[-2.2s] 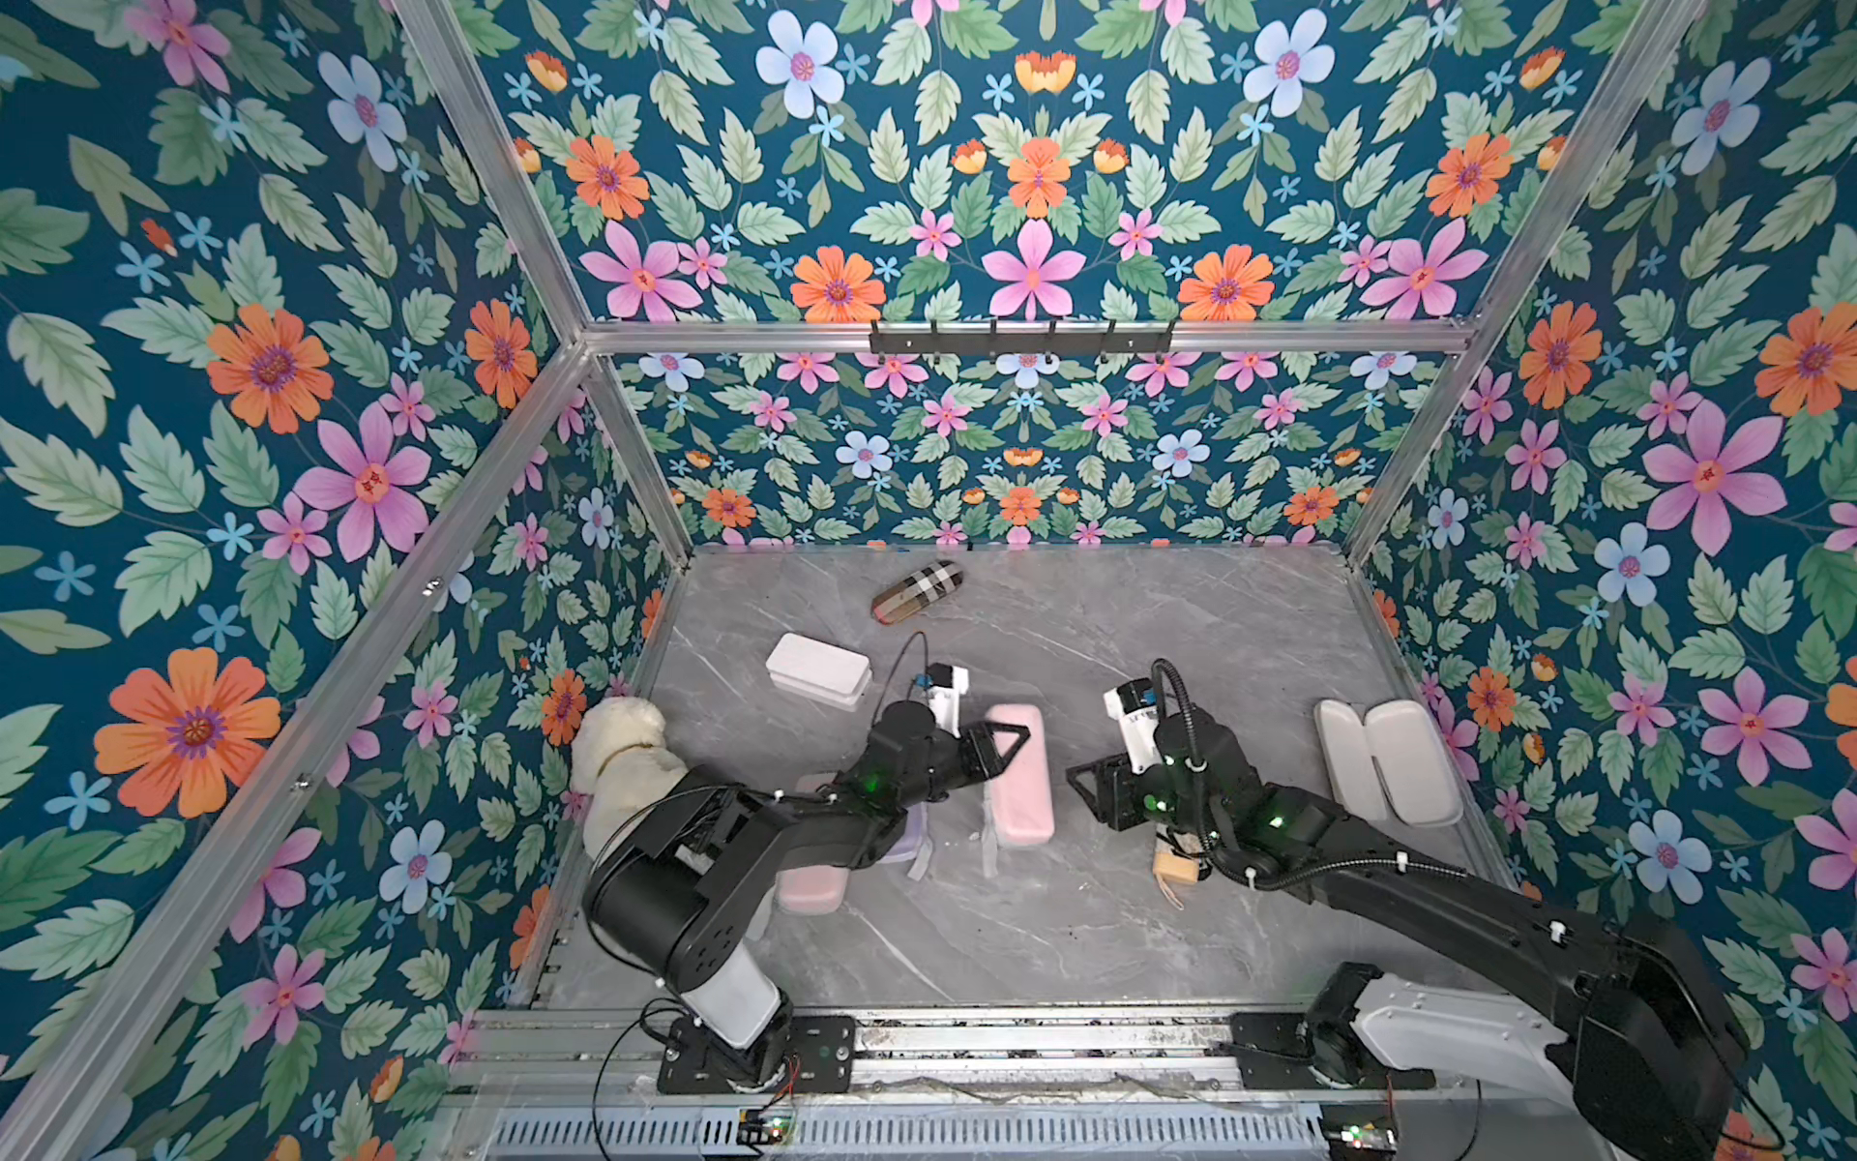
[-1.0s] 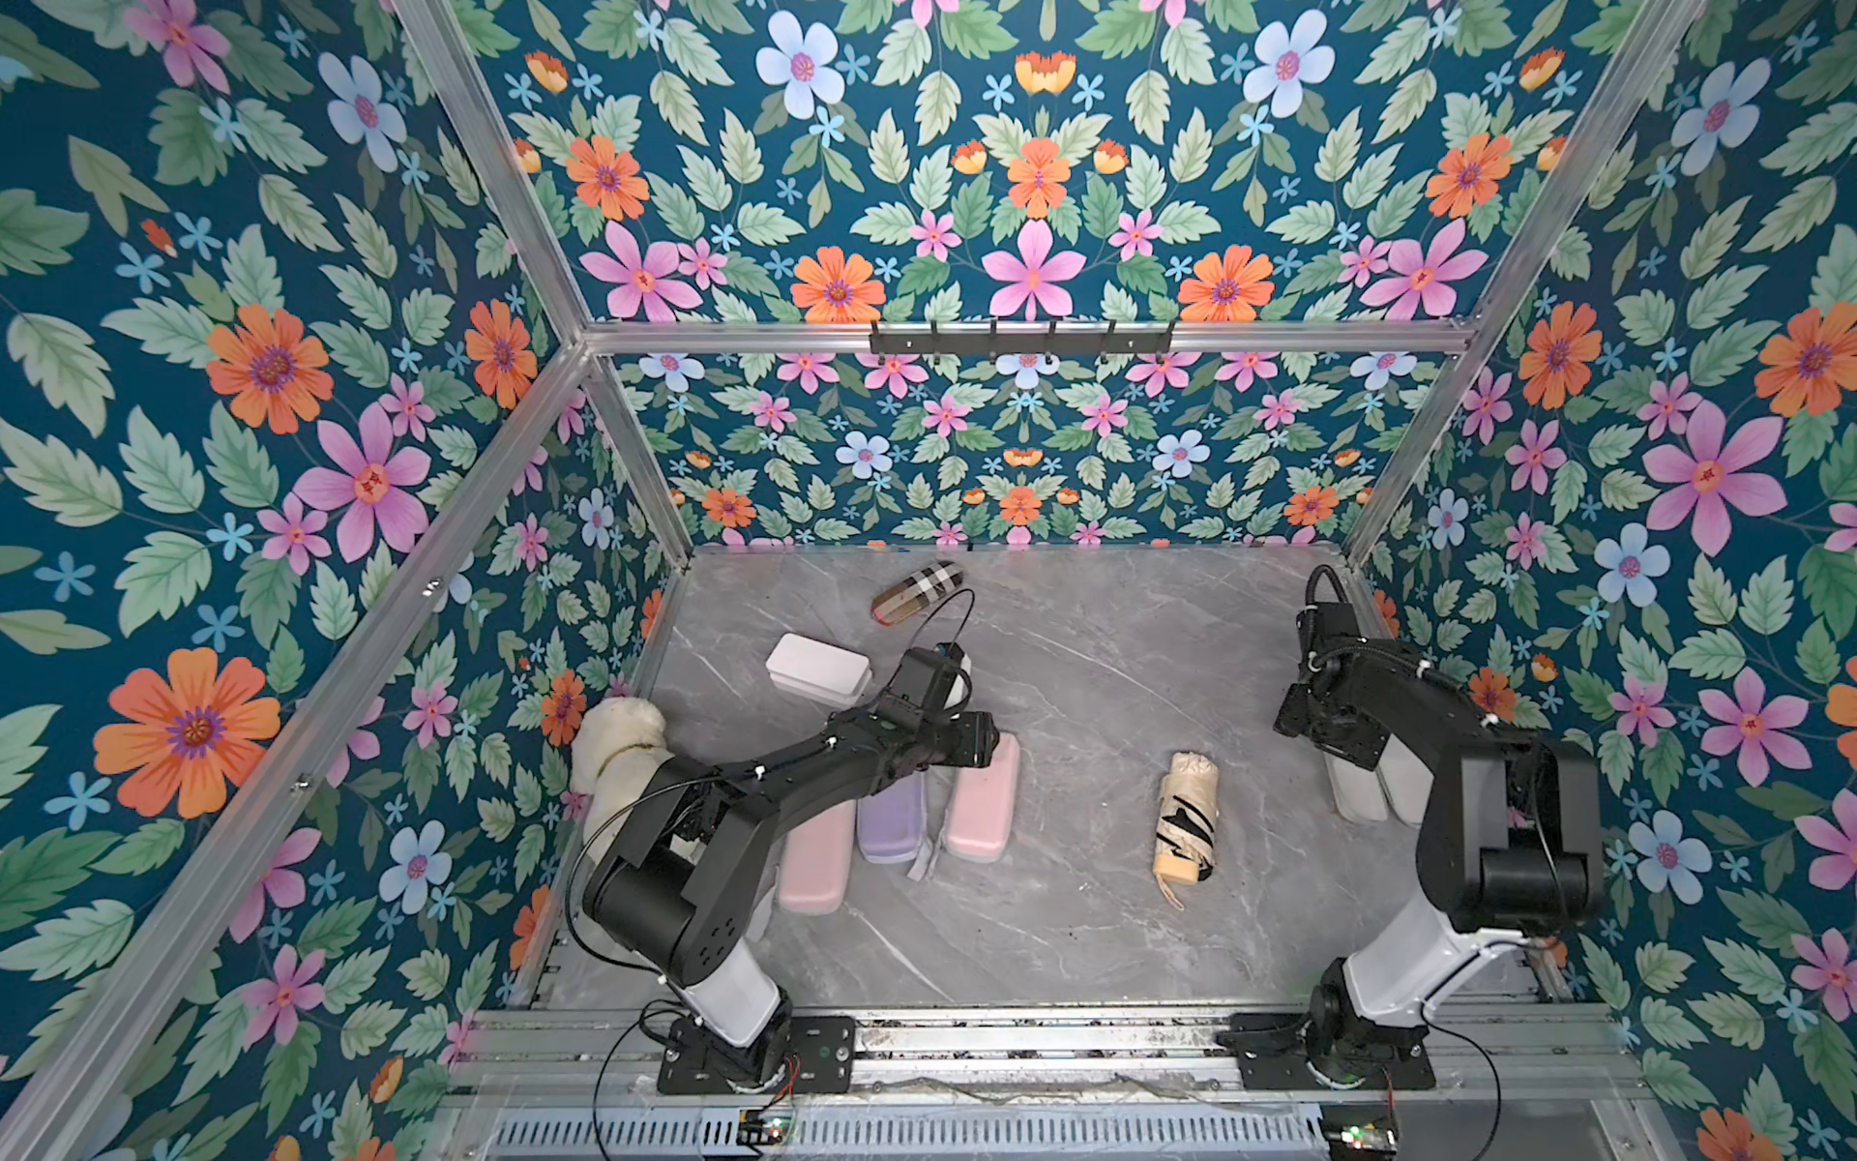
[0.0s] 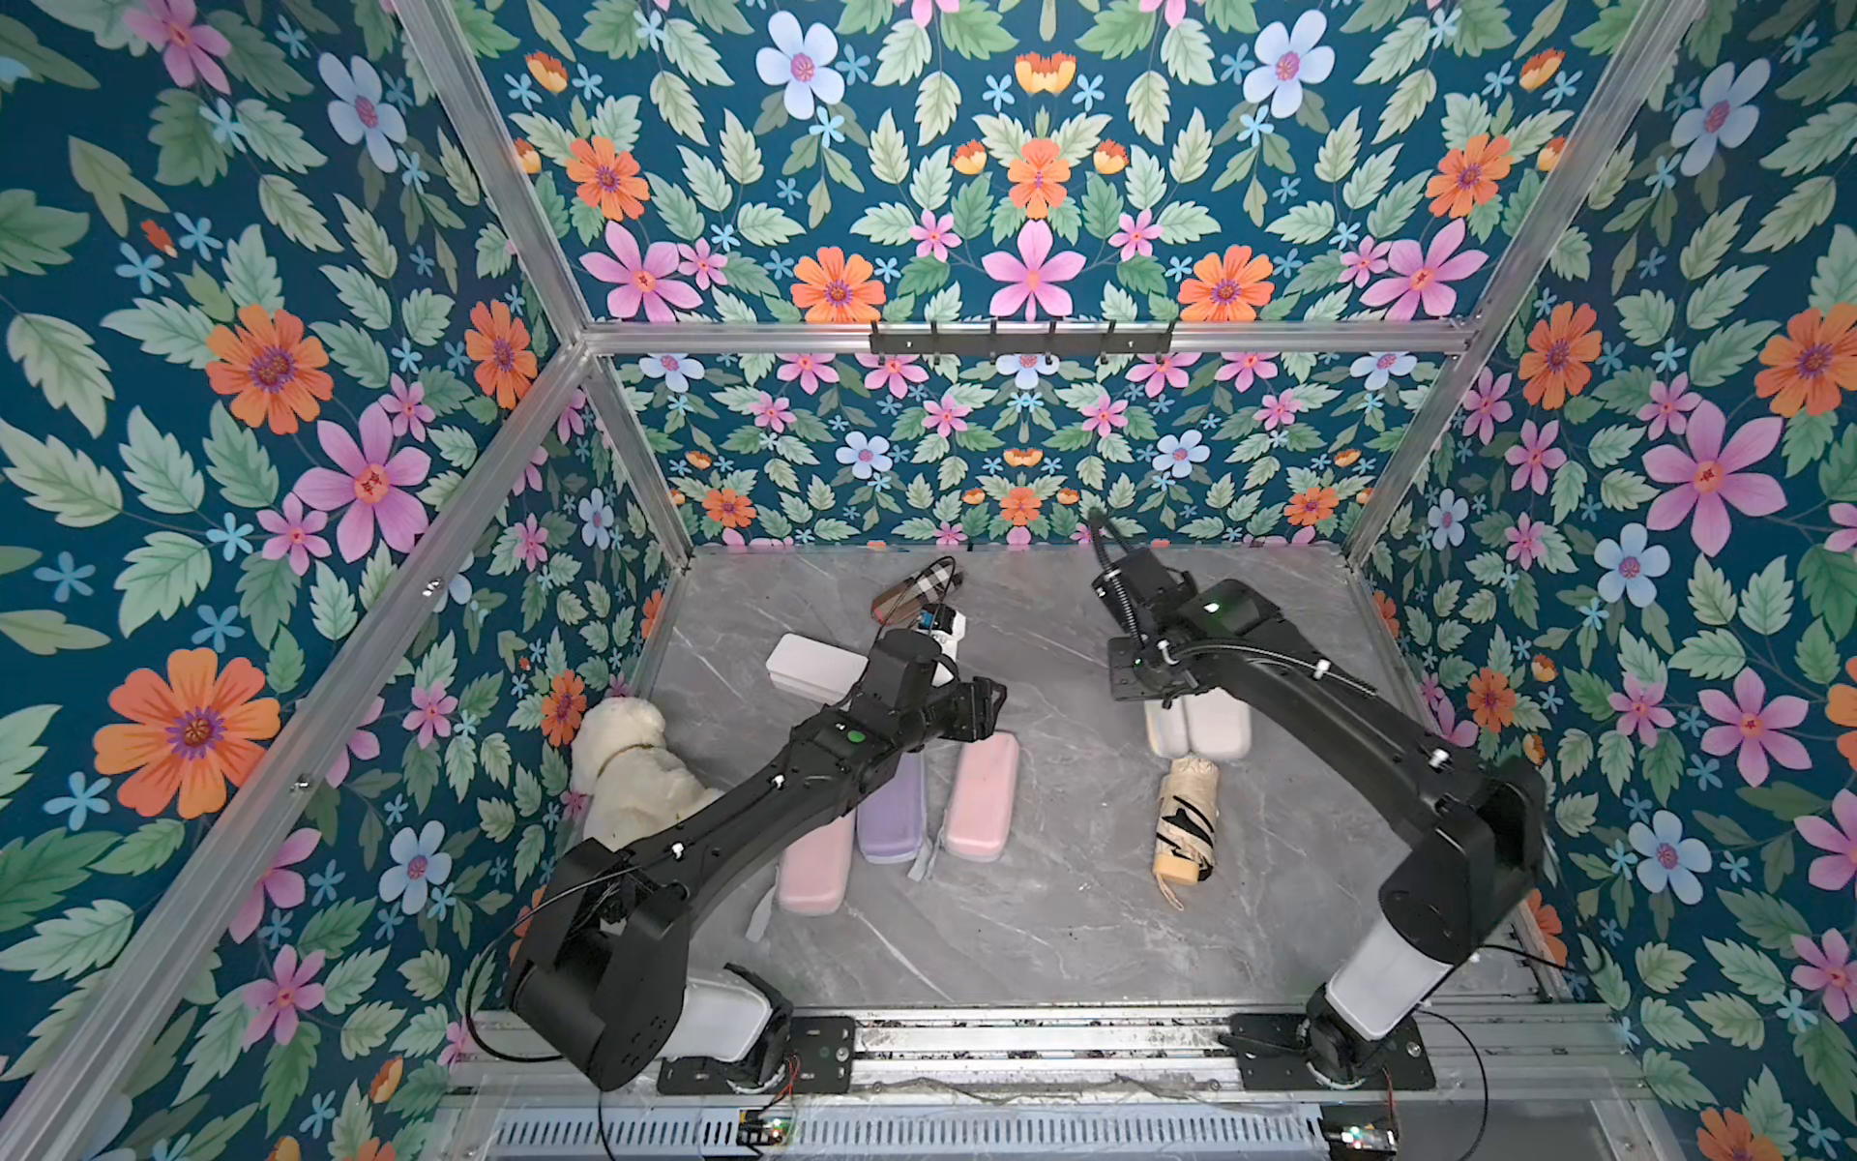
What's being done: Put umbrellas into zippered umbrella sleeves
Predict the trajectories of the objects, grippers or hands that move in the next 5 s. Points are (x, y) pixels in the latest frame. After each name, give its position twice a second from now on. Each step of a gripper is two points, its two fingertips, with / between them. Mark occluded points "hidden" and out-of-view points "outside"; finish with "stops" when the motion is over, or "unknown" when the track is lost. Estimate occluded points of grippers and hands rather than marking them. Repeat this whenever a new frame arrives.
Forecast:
beige zippered umbrella sleeve: (1196, 705) (1111, 761) (1087, 772) (1093, 774) (1104, 777) (1115, 780) (1122, 785) (1118, 789) (1108, 787) stops
beige and black folded umbrella: (1184, 819) (1184, 819) (1184, 819) (1175, 795) (1163, 764) (1151, 732) (1109, 729) (1095, 792) (1084, 789) stops
robot's left gripper: (966, 690)/(1006, 694) (913, 688)/(975, 683) (962, 692)/(1009, 689) (1013, 718)/(1049, 720) (1036, 737)/(1058, 737) (1064, 760)/(1065, 759) (1069, 766)/(1070, 766) (1069, 769)/(1070, 769) (1046, 769)/(1054, 765) (1024, 779)/(1052, 764) (1027, 769)/(1067, 758)
robot's right gripper: (1145, 679)/(1147, 679) (1049, 745)/(1058, 746) (1152, 752)/(1208, 774) (1151, 783)/(1211, 812) (1181, 792)/(1210, 801) (1162, 703)/(1189, 712) (1095, 693)/(1121, 701) (1080, 771)/(1105, 776) (1057, 757)/(1108, 770) (1076, 779)/(1100, 789) (1129, 735)/(1166, 757)

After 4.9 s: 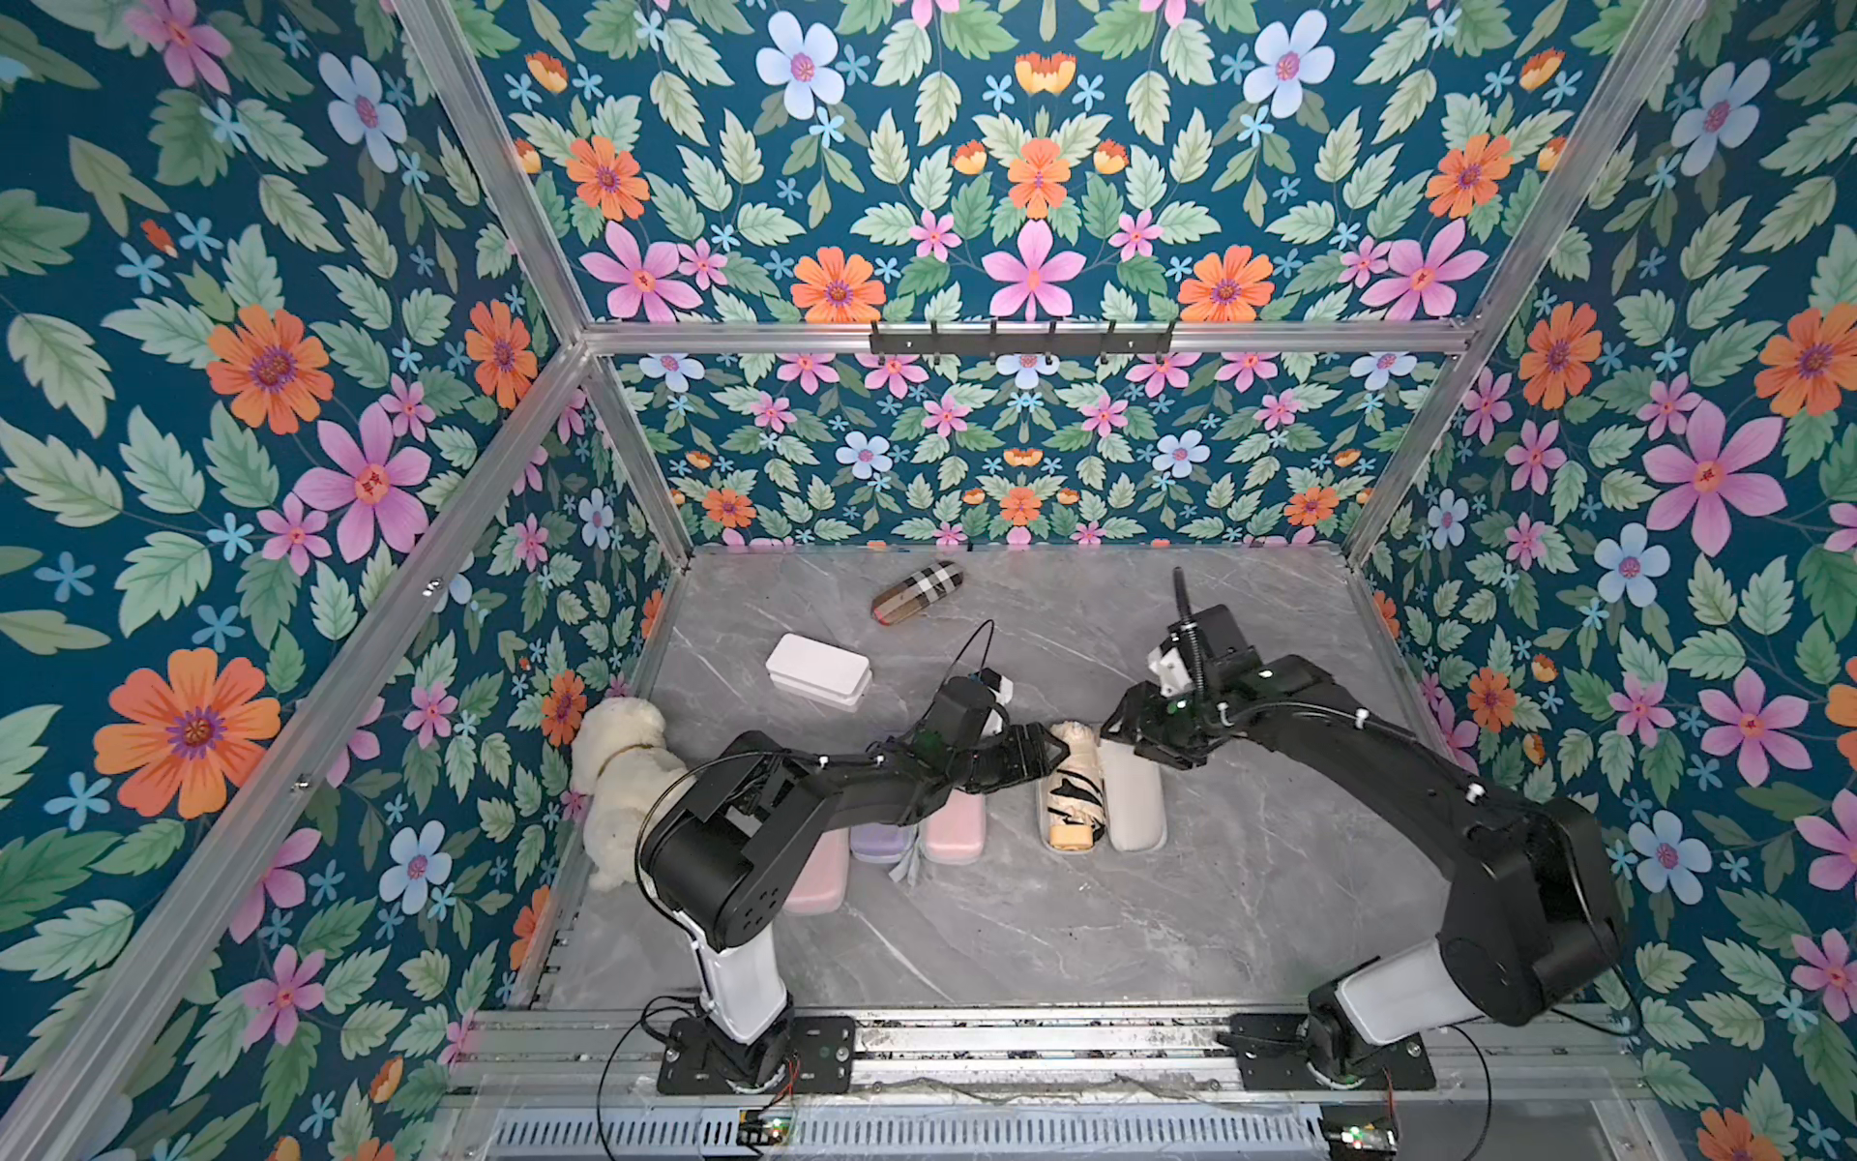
beige zippered umbrella sleeve: (1103, 787) (1097, 784) (1068, 792) (1065, 792) (1064, 788) (1063, 791) (1060, 792) (1061, 794) (1070, 797) (1071, 778) (1065, 749)
robot's left gripper: (1029, 764)/(1068, 752) (1042, 785)/(1069, 778) (1039, 782)/(1046, 779) (1012, 785)/(1042, 775) (1035, 793)/(1064, 787) (1033, 797)/(1063, 791) (1040, 804)/(1060, 798) (1043, 806)/(1050, 804) (1060, 812)/(1065, 809) (1032, 778)/(1048, 767) (1013, 752)/(1034, 737)
robot's right gripper: (1102, 734)/(1134, 751) (1112, 766)/(1150, 792) (1051, 780)/(1082, 801) (1054, 775)/(1082, 798) (1068, 746)/(1090, 774) (1089, 784)/(1110, 806) (1075, 772)/(1085, 785) (1087, 787)/(1119, 809) (1068, 814)/(1089, 828) (1075, 795)/(1078, 798) (1075, 764)/(1077, 768)

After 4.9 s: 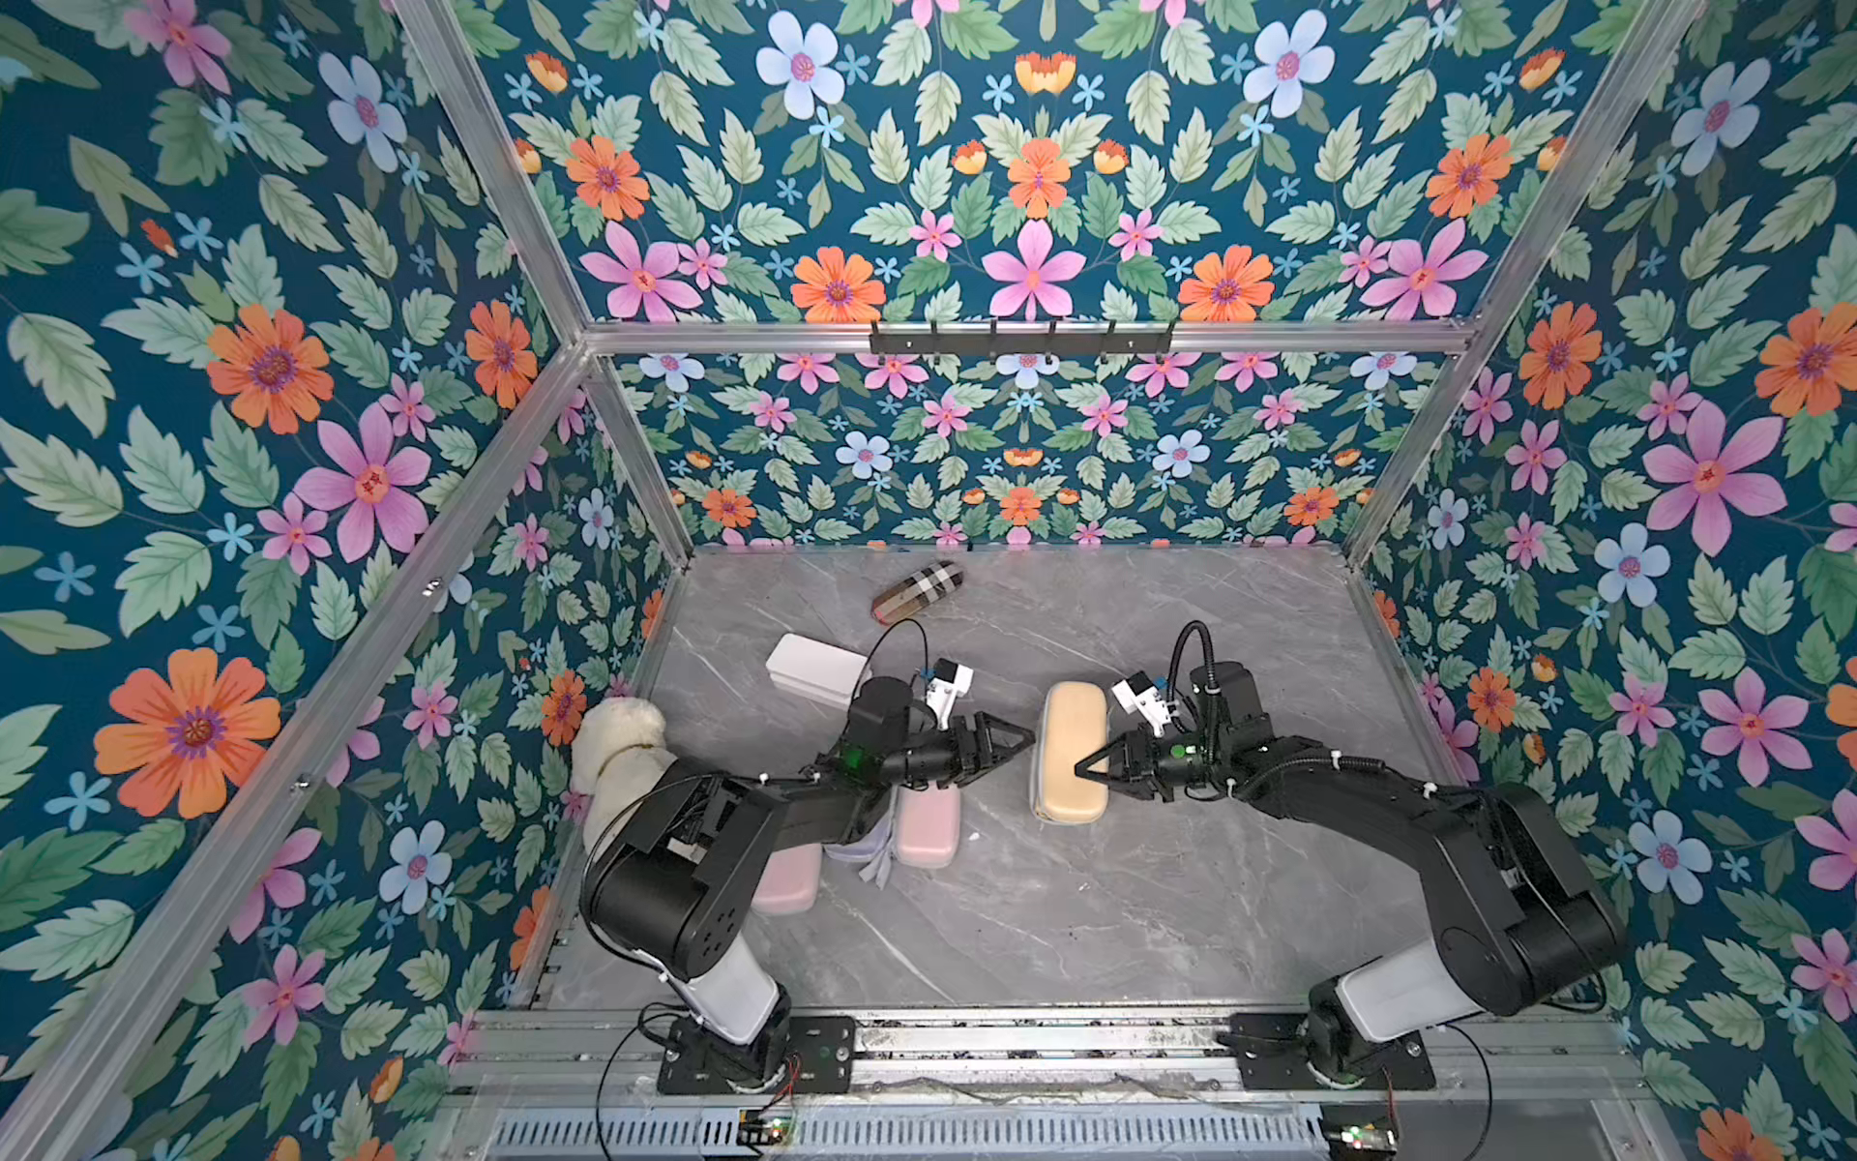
beige zippered umbrella sleeve: (1071, 752) (1050, 740) (1042, 737) (1034, 730) (1026, 721) (1018, 713) (1017, 703) (1015, 691) (1014, 674) (1008, 657) (995, 642)
robot's left gripper: (1012, 752)/(1032, 737) (1034, 733)/(1050, 721) (1043, 716)/(1050, 710) (1016, 674)/(1023, 671) (1020, 684)/(1028, 685) (1027, 690)/(1034, 691) (1028, 692)/(1034, 692) (1018, 660)/(1023, 658) (1007, 651)/(1014, 646) (998, 637)/(1006, 630) (973, 623)/(980, 613)
robot's right gripper: (1076, 770)/(1079, 774) (1057, 758)/(1059, 762) (1046, 753)/(1060, 770) (1067, 733)/(1084, 733) (1052, 729)/(1072, 707) (1052, 707)/(1063, 695) (1054, 714)/(1055, 712) (1037, 764)/(1037, 762) (1019, 766)/(1020, 765) (995, 743)/(997, 743) (1061, 717)/(1091, 727)

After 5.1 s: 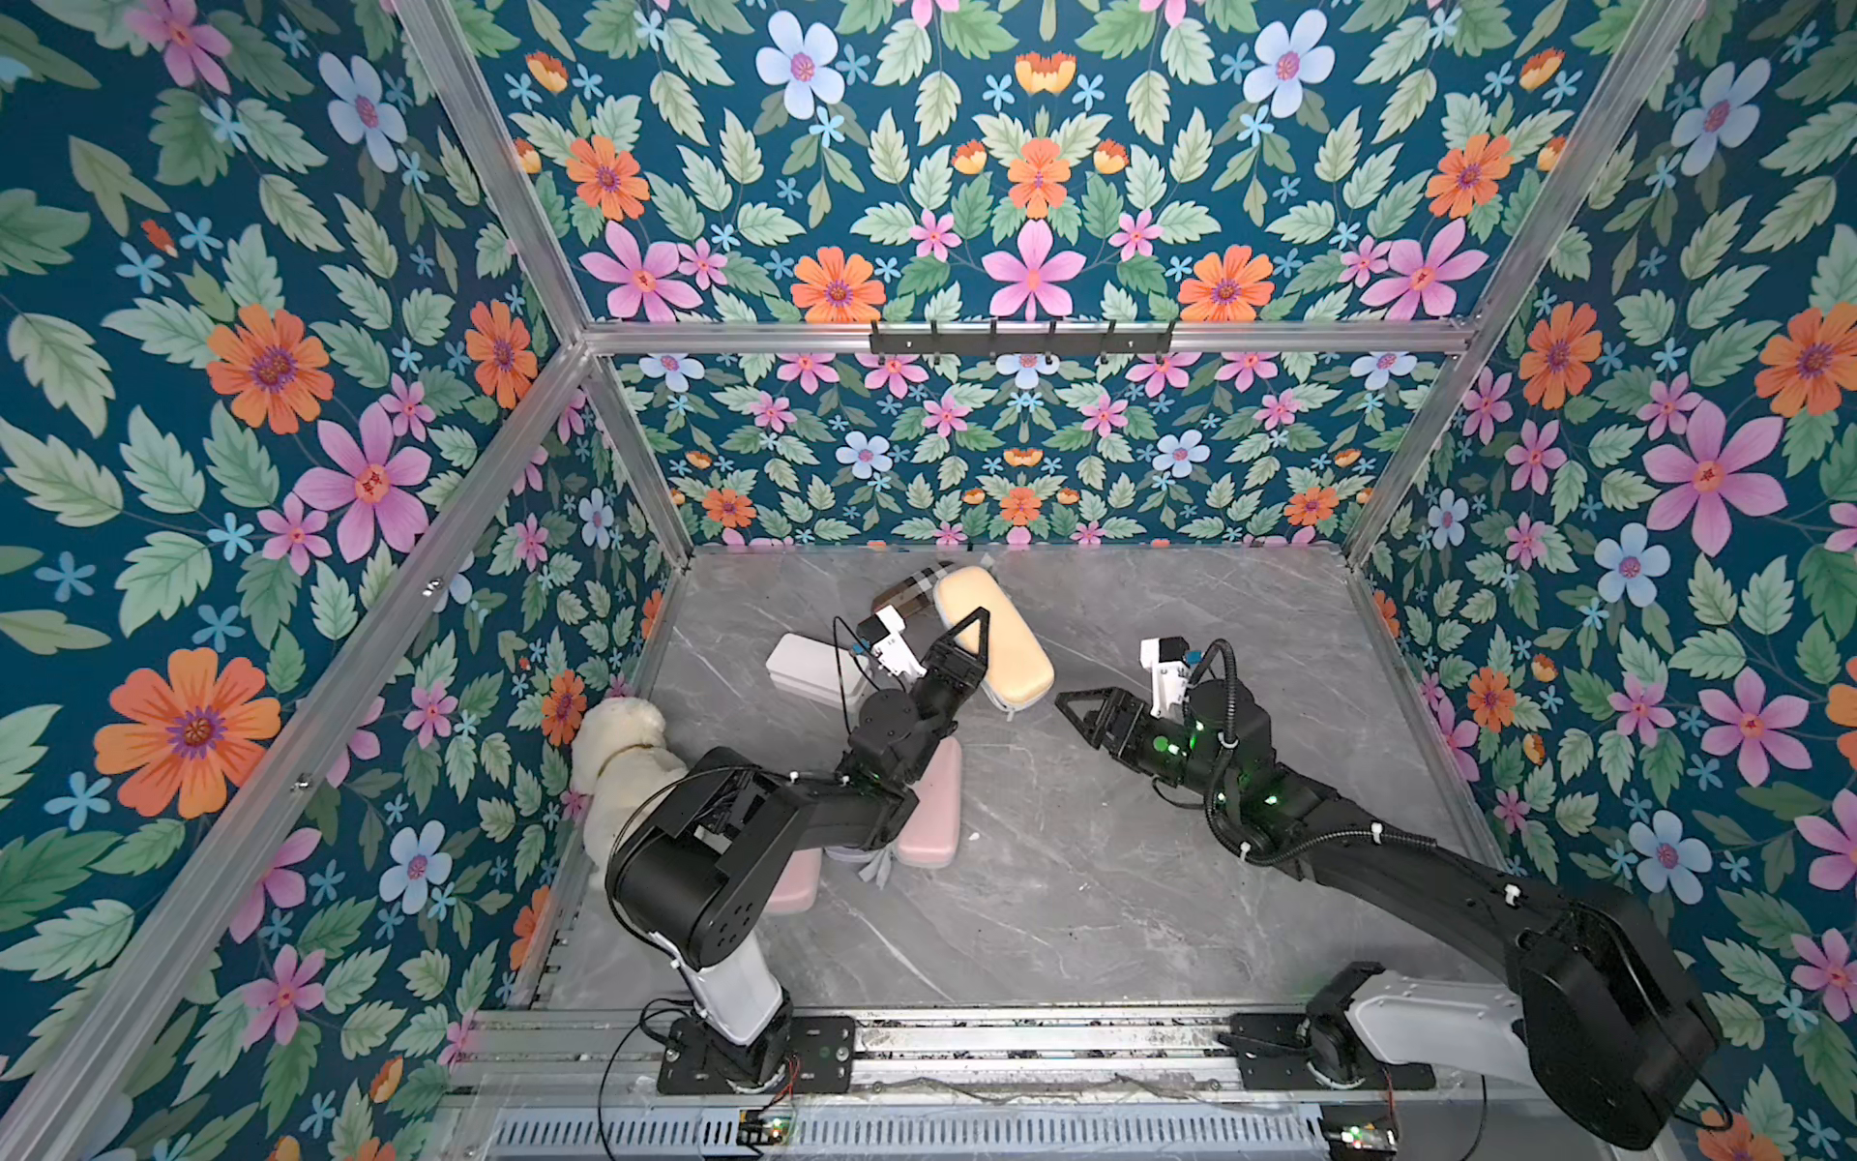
beige zippered umbrella sleeve: (992, 639) (1024, 639) (1065, 639) (1048, 665) (1021, 650) (995, 636) (995, 632) (996, 634) (997, 643) (1019, 651) (1017, 653)
robot's left gripper: (976, 621)/(983, 612) (1007, 621)/(1013, 612) (975, 626)/(983, 608) (1000, 659)/(1016, 650) (1014, 652)/(1017, 646) (964, 629)/(970, 622) (956, 621)/(964, 612) (967, 632)/(976, 624) (968, 634)/(977, 626) (996, 653)/(1004, 645) (971, 657)/(976, 648)
robot's right gripper: (1058, 699)/(1084, 717) (1032, 651)/(1037, 669) (1080, 651)/(1080, 661) (1067, 673)/(1066, 682) (1063, 676)/(1061, 688) (1100, 705)/(1105, 718) (1069, 702)/(1086, 693) (1055, 681)/(1068, 672) (1058, 675)/(1059, 673) (1012, 704)/(1014, 702) (1020, 703)/(1049, 698)

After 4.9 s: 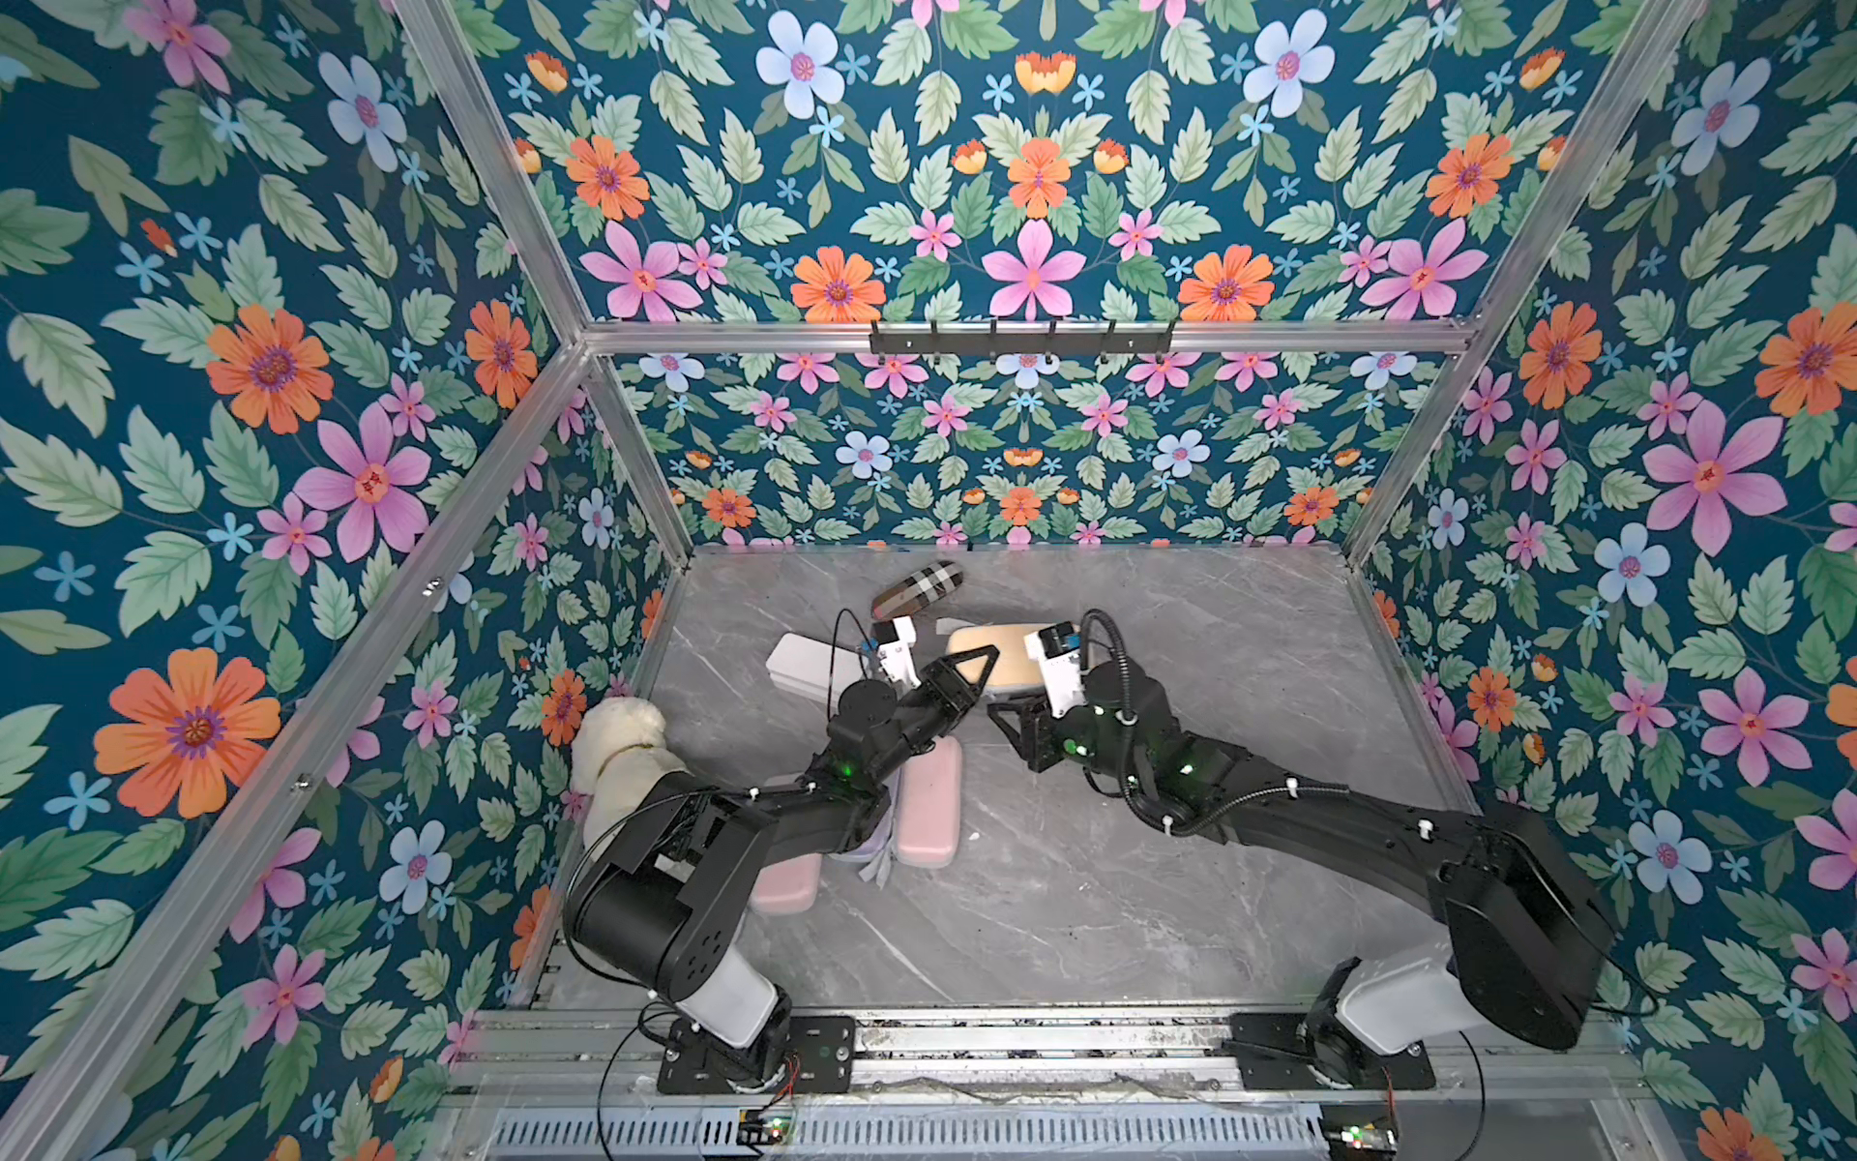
beige zippered umbrella sleeve: (1016, 656) (1021, 641) (1050, 636) (1059, 652) (1058, 663) (1052, 667) (1050, 664) (1048, 662) (1031, 664) (1036, 651) (1039, 643)
robot's left gripper: (988, 659)/(993, 650) (991, 653)/(994, 643) (1001, 657)/(1009, 639) (978, 641)/(1005, 638) (1000, 675)/(1018, 675) (1025, 664)/(1038, 663) (1027, 661)/(1030, 653) (1036, 665)/(1040, 665) (1027, 676)/(1030, 676) (1032, 650)/(1037, 650) (1034, 647)/(1039, 648)
robot's right gripper: (992, 707)/(1011, 700) (1047, 665)/(1069, 688) (1050, 631)/(1053, 638) (1063, 639)/(1066, 644) (1052, 658)/(1049, 664) (1051, 663)/(1048, 668) (1053, 665)/(1050, 668) (1044, 655)/(1041, 659) (1087, 666)/(1095, 670) (1054, 731)/(1076, 710) (1056, 709)/(1075, 688)

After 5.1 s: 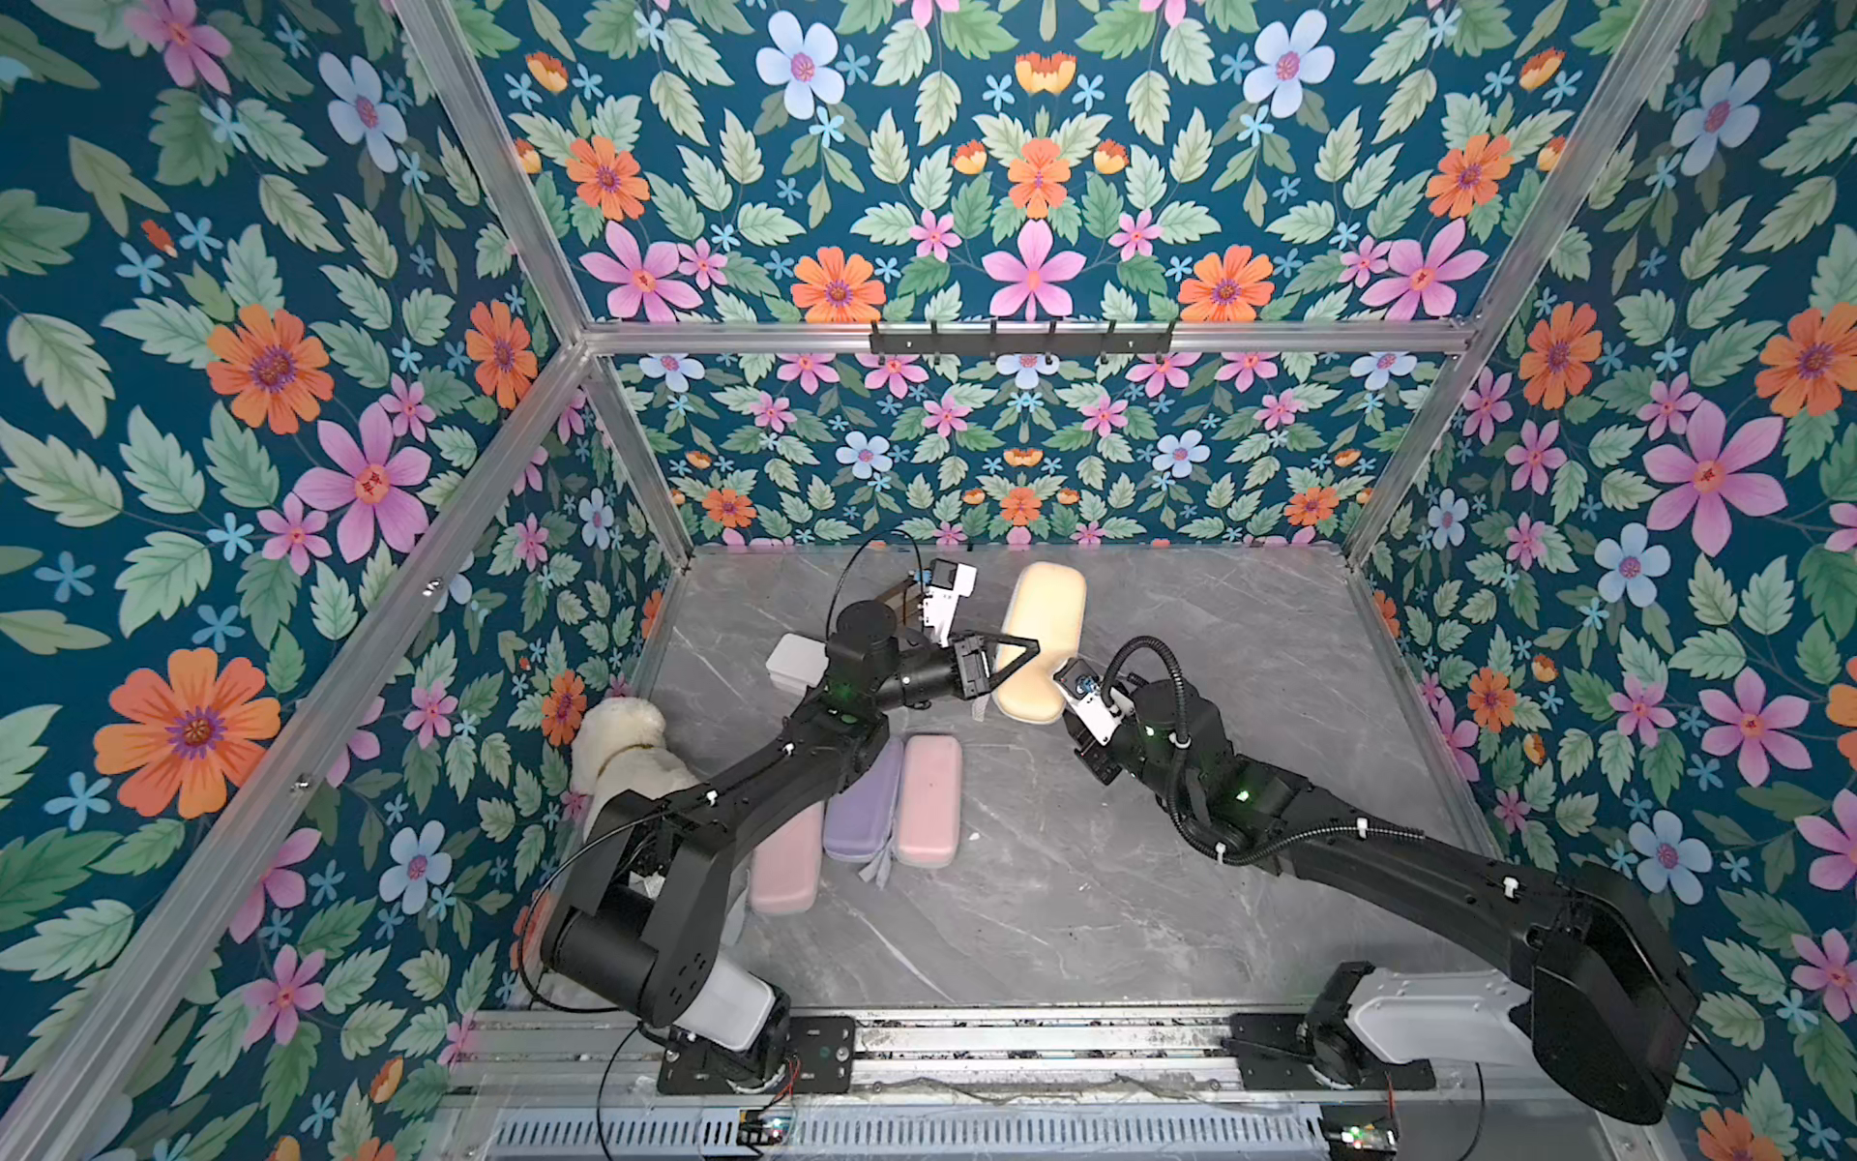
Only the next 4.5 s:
beige zippered umbrella sleeve: (1039, 641) (1039, 647) (1039, 650) (1035, 651) (1031, 653) (1023, 691) (1013, 739) (1004, 787) stops
robot's left gripper: (1034, 647)/(1039, 648) (1034, 653)/(1039, 653) (1033, 654)/(1038, 654) (1026, 659)/(1031, 659) (1021, 661)/(1027, 658) (1005, 683)/(1012, 679) (1009, 790)/(1042, 774) (939, 770)/(994, 767) (747, 748)/(818, 740) (733, 716)/(802, 707)
robot's right gripper: (1058, 707)/(1076, 687) (1061, 703)/(1075, 686) (1061, 708)/(1062, 707) (1034, 755)/(1035, 753) (1005, 738)/(1007, 737) (1044, 720)/(1066, 713) (1104, 712)/(1128, 707) (1189, 684)/(1219, 685) (1263, 698)/(1306, 707) (1257, 729)/(1309, 739)

